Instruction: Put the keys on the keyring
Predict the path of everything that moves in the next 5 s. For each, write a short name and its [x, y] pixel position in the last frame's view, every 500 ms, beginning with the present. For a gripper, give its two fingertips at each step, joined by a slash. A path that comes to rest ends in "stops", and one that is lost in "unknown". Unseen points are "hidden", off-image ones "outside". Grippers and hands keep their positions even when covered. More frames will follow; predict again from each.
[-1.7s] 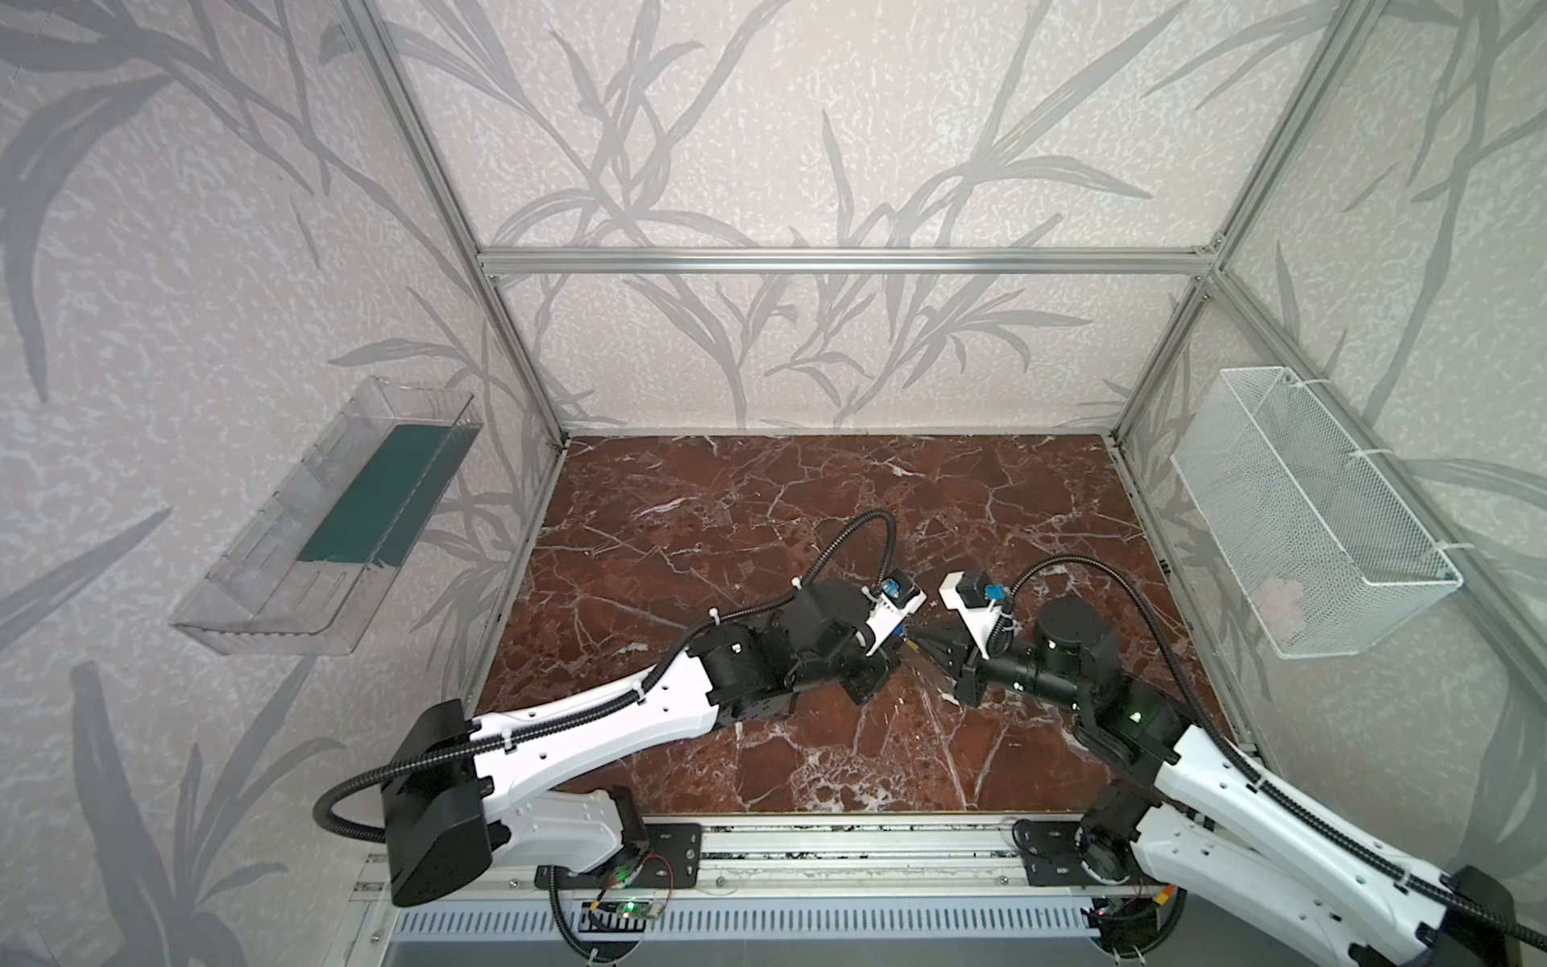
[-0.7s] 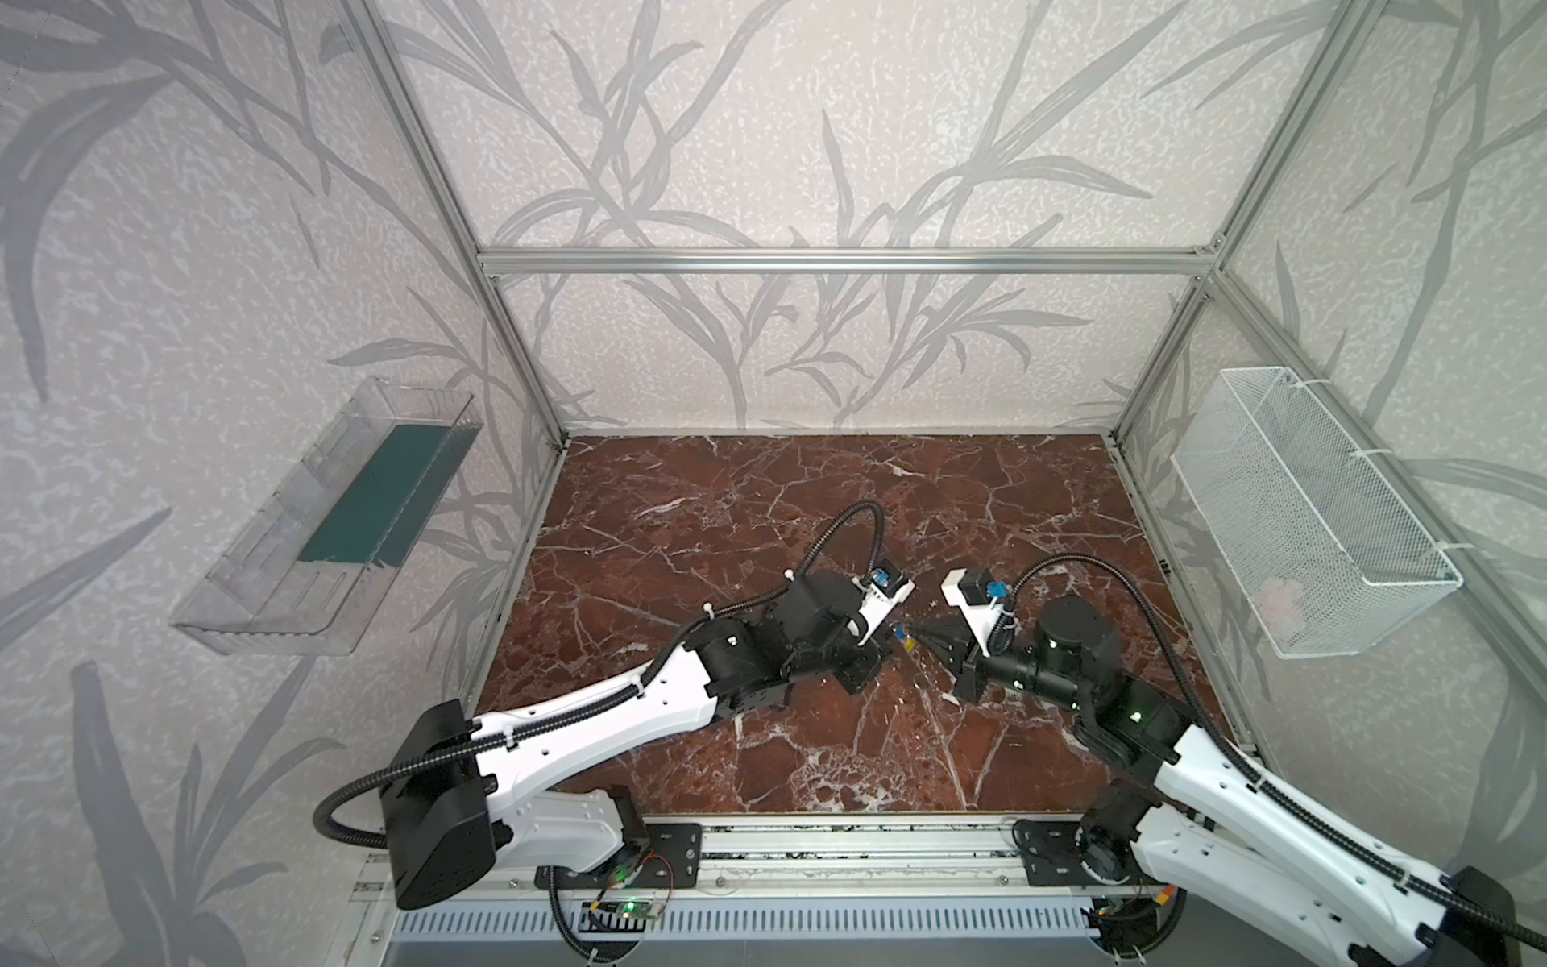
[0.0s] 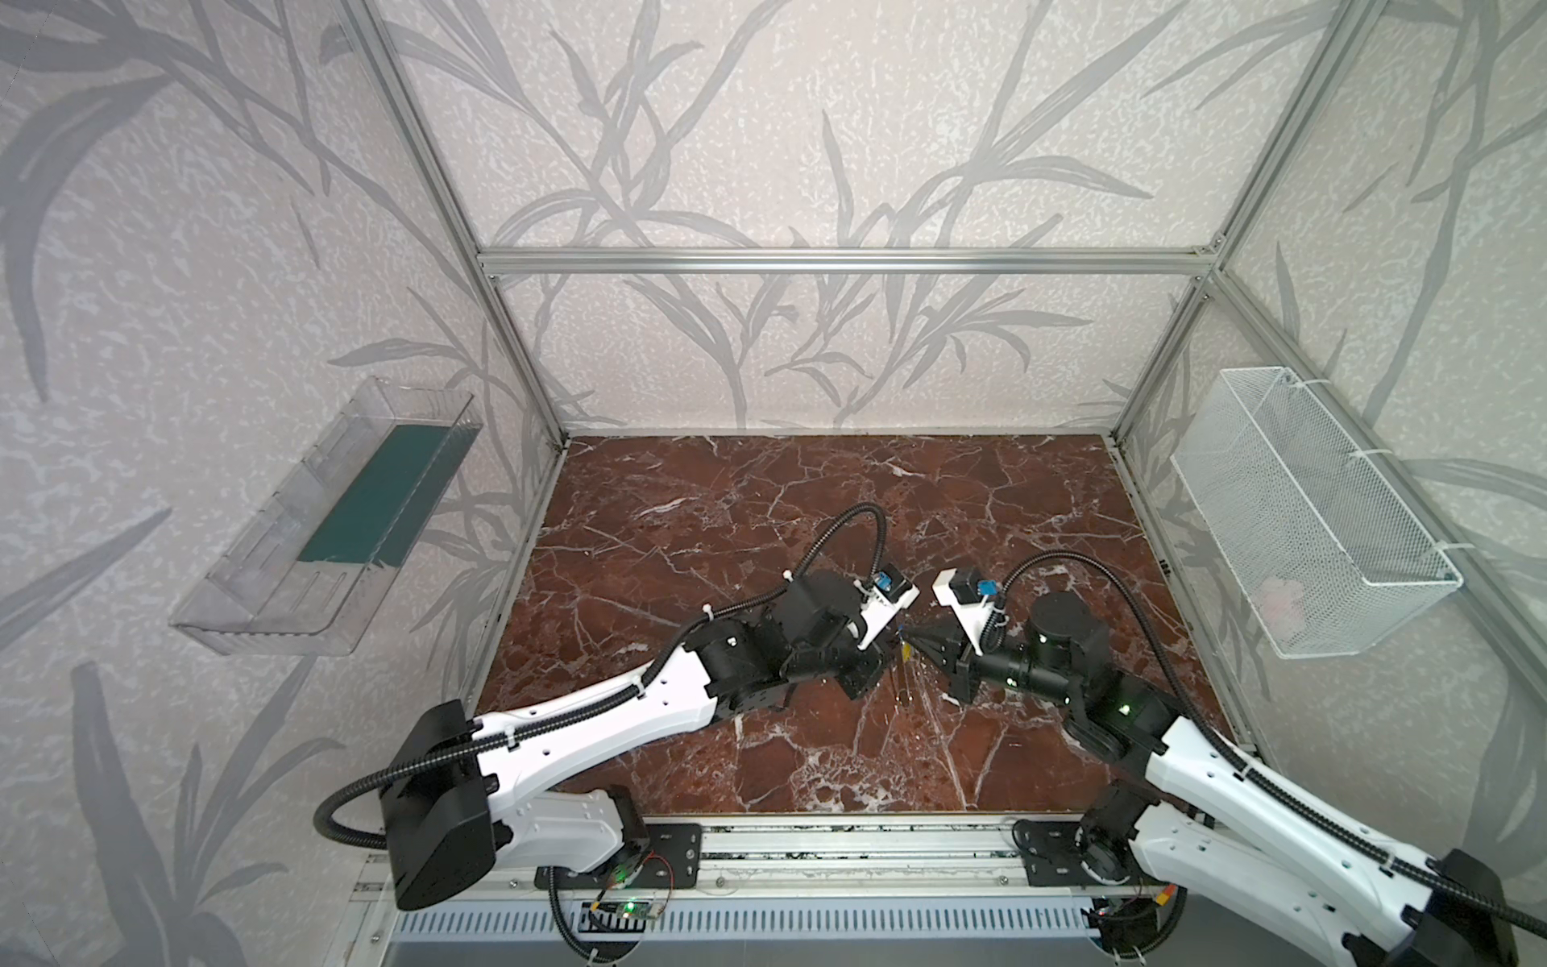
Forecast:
metal keyring: [906, 670] [912, 667] [916, 664] [914, 663] [914, 662] [912, 669] [909, 673] [906, 675] [903, 675] [892, 664] [875, 645]
left gripper: [897, 638]/[899, 645] [899, 638]/[902, 645] [902, 638]/[904, 645] [902, 638]/[904, 645] [900, 640]/[902, 647] [901, 641]/[903, 648] [900, 641]/[903, 648] [898, 640]/[901, 647] [895, 637]/[898, 645] [884, 630]/[887, 637] [865, 618]/[867, 625]

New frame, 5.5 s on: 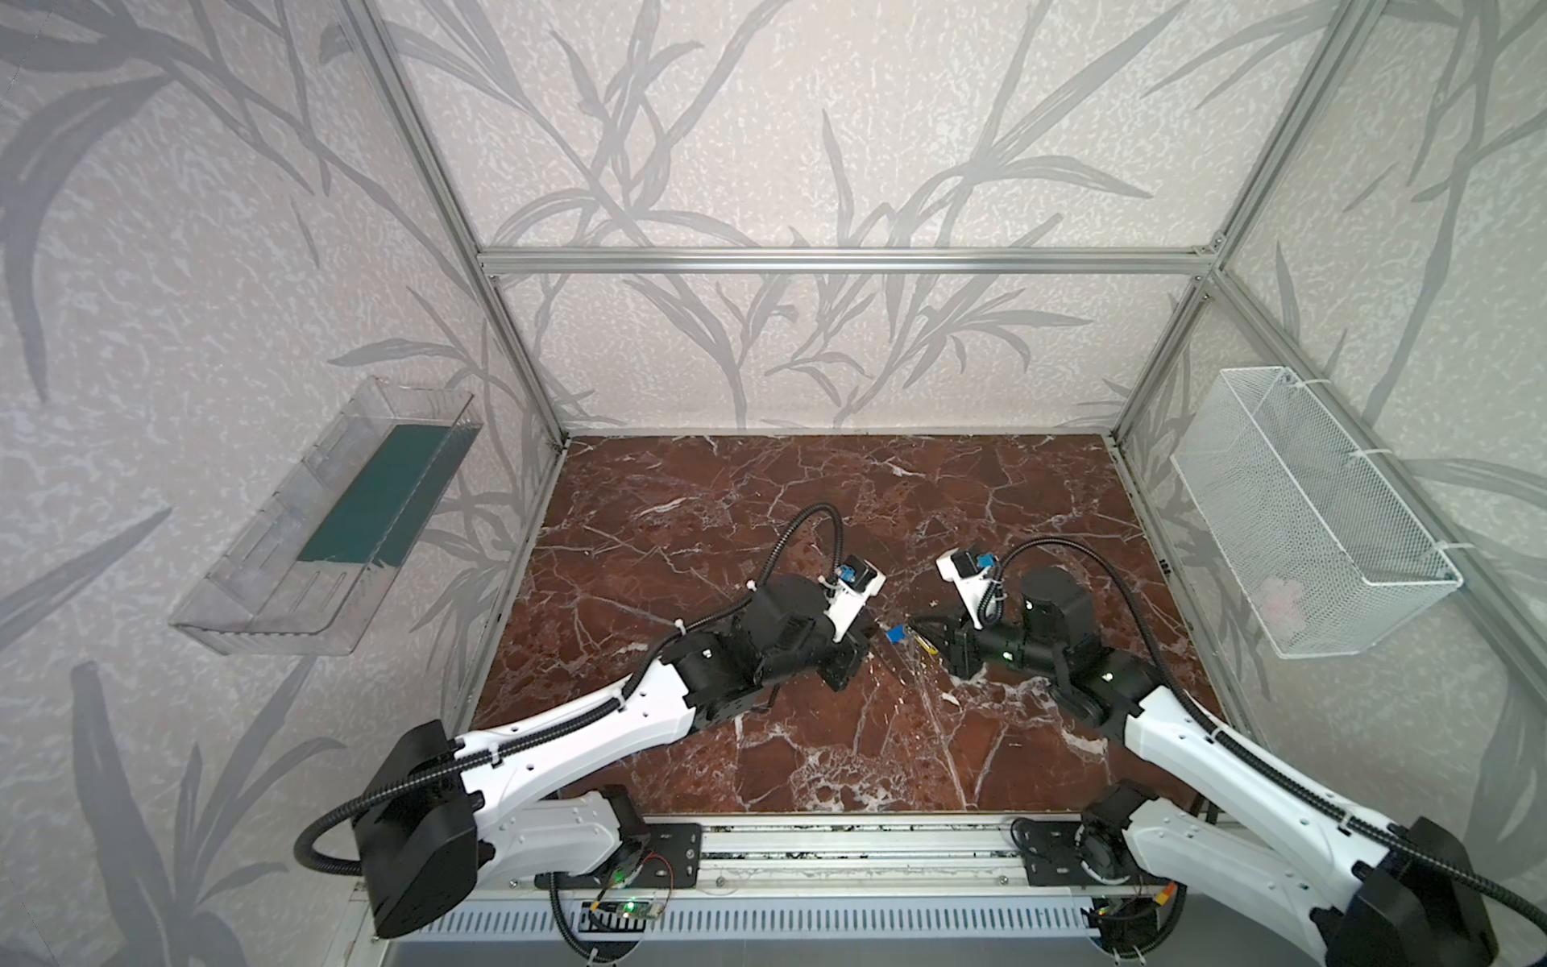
metal keyring: [885, 653] [877, 655] [877, 647] [885, 649] [896, 654] [900, 654] [903, 655] [902, 659] [893, 649] [880, 621] [880, 619]
right gripper: [911, 619]/[909, 626] [916, 638]/[914, 645] [912, 649]/[912, 657] [909, 628]/[907, 638] [899, 614]/[896, 626] [887, 625]/[885, 636] [886, 627]/[883, 636] [887, 627]/[885, 635] [889, 621]/[887, 628] [894, 609]/[892, 616] [894, 609]/[892, 616]

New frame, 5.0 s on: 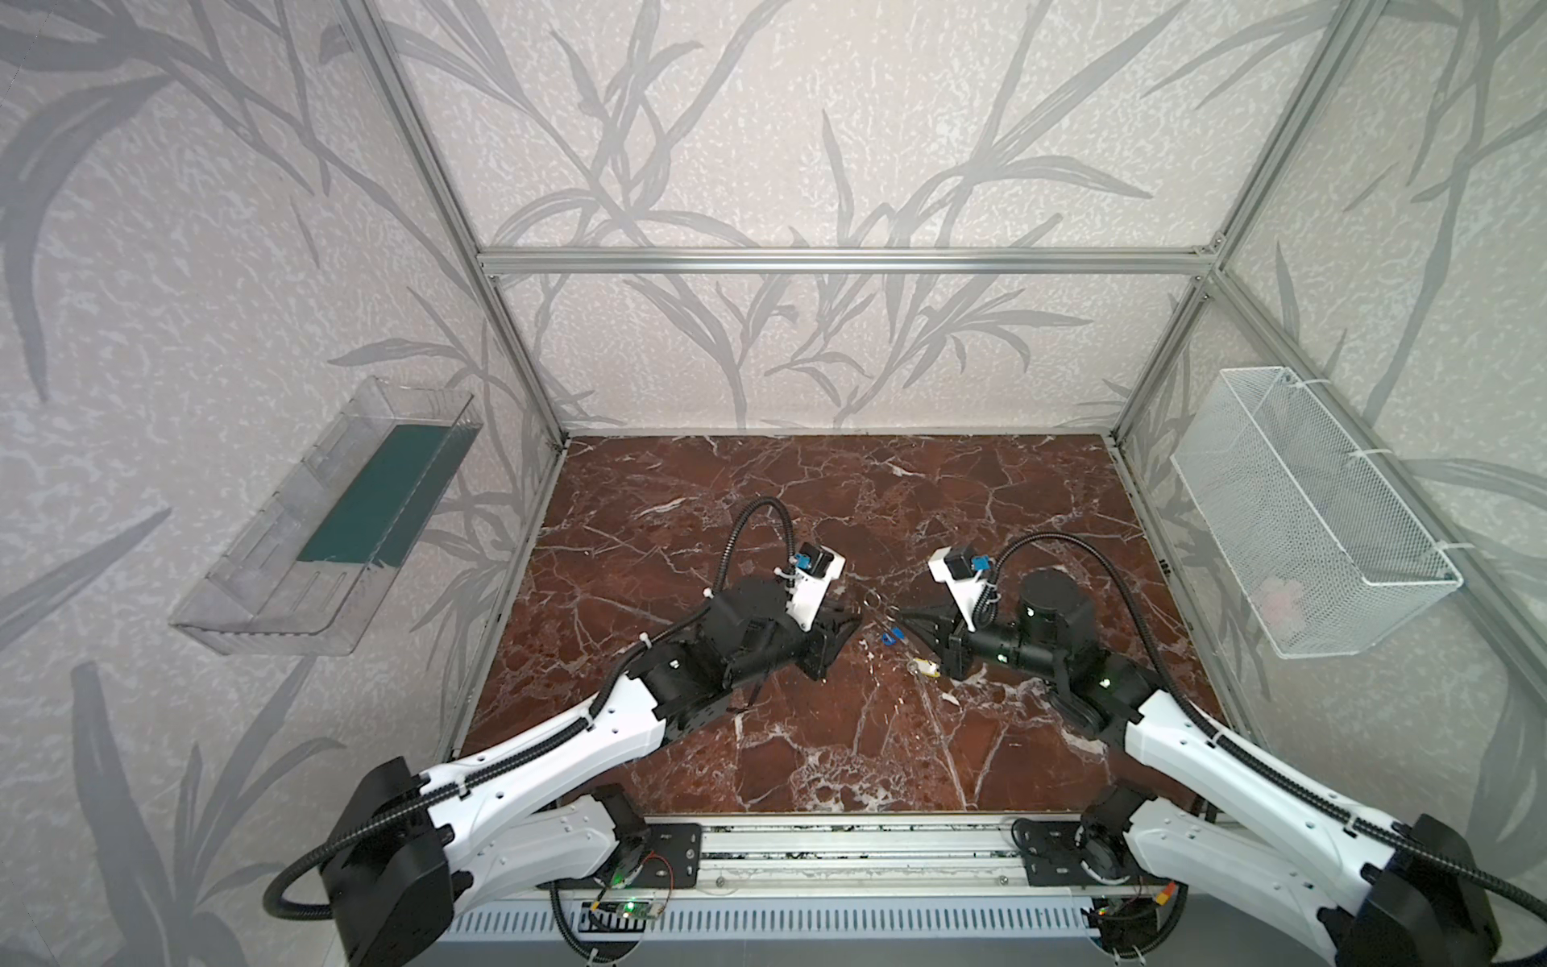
metal keyring: [880, 619] [882, 609] [893, 607] [901, 609] [906, 609] [906, 604] [905, 590] [909, 580] [908, 577] [888, 586] [859, 616]
left gripper: [858, 614]/[863, 624] [879, 626]/[888, 640] [908, 643]/[921, 663] [917, 633]/[930, 656] [921, 634]/[935, 657] [920, 636]/[930, 652] [917, 635]/[926, 647] [909, 633]/[914, 641] [888, 626]/[893, 633] [867, 613]/[872, 620] [851, 601]/[856, 608]
right gripper: [894, 609]/[892, 616] [899, 605]/[896, 613] [897, 600]/[895, 607] [901, 599]/[898, 606] [907, 597]/[905, 604] [909, 593]/[907, 601] [913, 586]/[910, 593] [919, 578]/[916, 585] [919, 581]/[917, 588] [913, 594]/[910, 602] [910, 612]/[906, 621]

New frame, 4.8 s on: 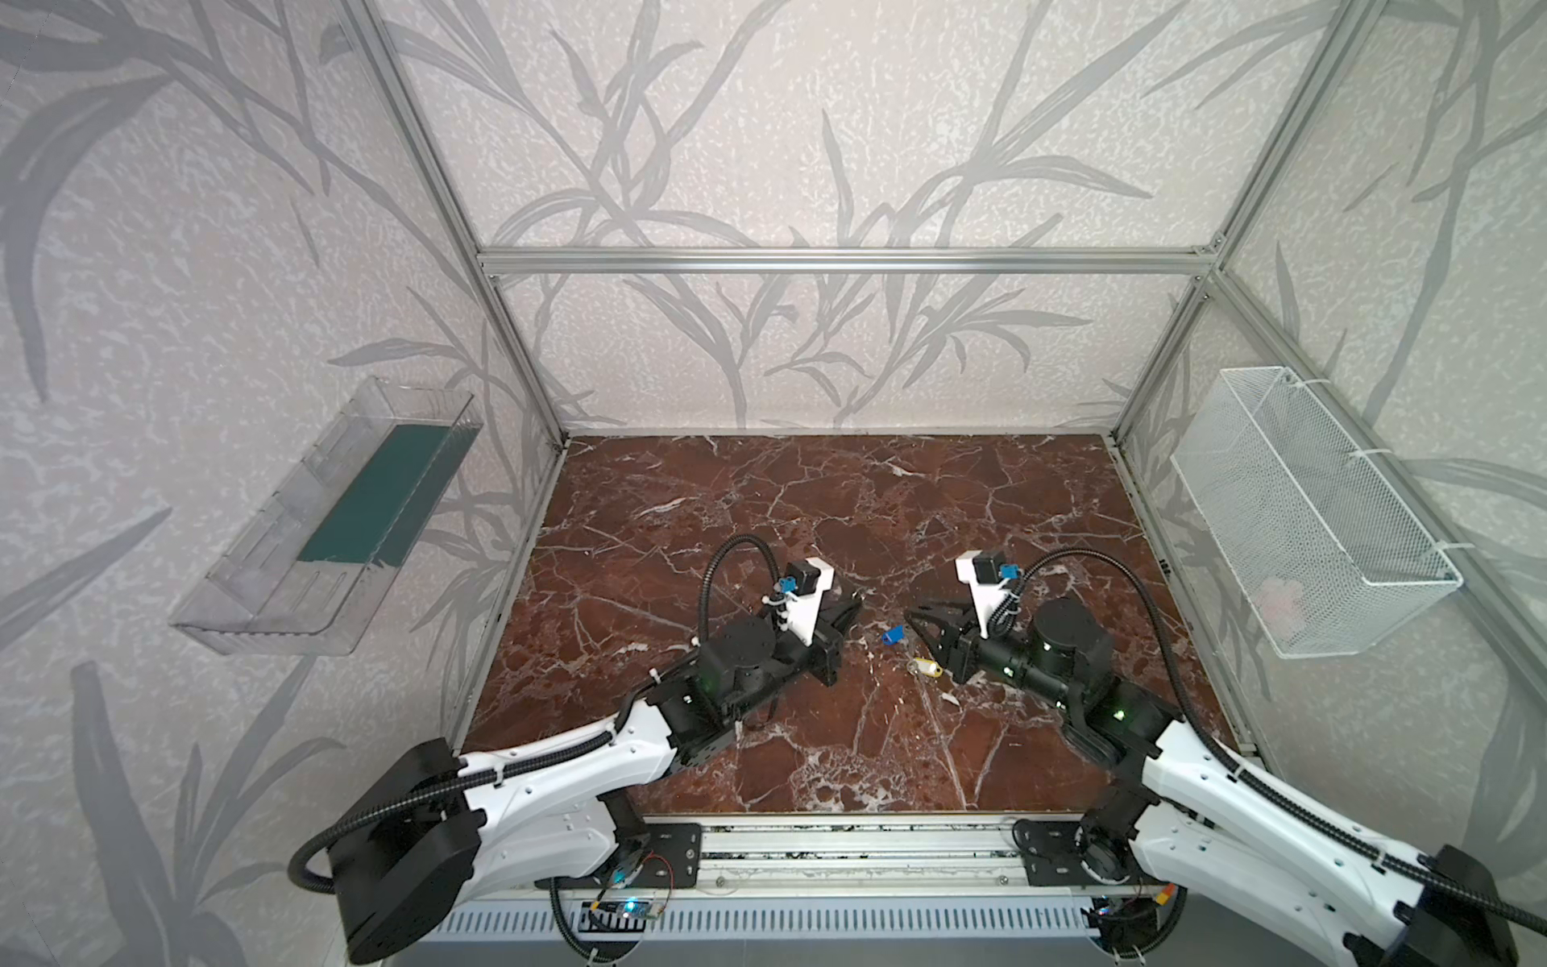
metal keyring: [863, 614] [853, 618] [844, 623] [835, 627] stops
left gripper: [856, 600]/[861, 607] [844, 602]/[848, 609] [831, 605]/[836, 612] [821, 607]/[826, 614] stops
right gripper: [909, 607]/[904, 616] [912, 619]/[908, 629] [916, 631]/[913, 641] [917, 639]/[915, 649] [911, 631]/[911, 644] [904, 624]/[906, 638] [903, 624]/[905, 638] [901, 624]/[904, 638] [898, 623]/[902, 635] stops

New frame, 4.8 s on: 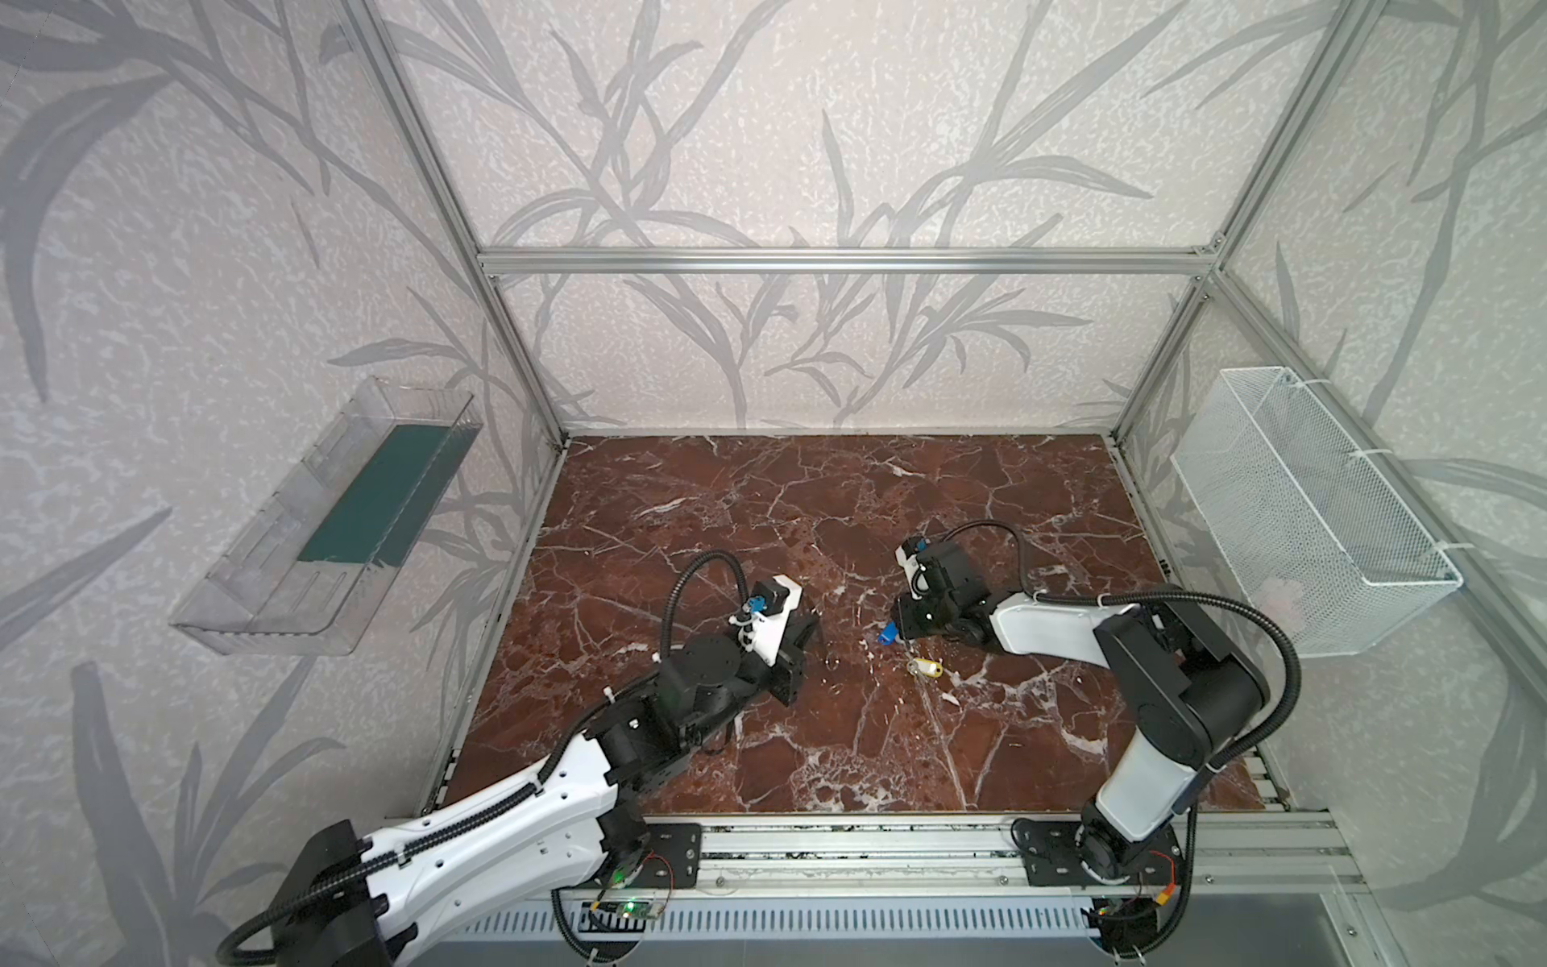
metal keyring: [827, 636] [835, 640] [843, 643] [852, 647] [859, 648] [862, 645] [864, 644] [865, 642] stops
left gripper: [815, 614]/[819, 621] [823, 616]/[828, 623] [831, 618]/[836, 625] [839, 617]/[844, 624] [846, 615]/[851, 622] [852, 618]/[857, 625] [856, 621]/[861, 629] [859, 623]/[864, 630] [861, 619]/[865, 626] [863, 619]/[868, 626] [856, 607]/[861, 614]
right gripper: [894, 621]/[899, 631] [896, 604]/[898, 612] [898, 586]/[897, 594] [891, 588]/[889, 595] [878, 608]/[876, 615] stops

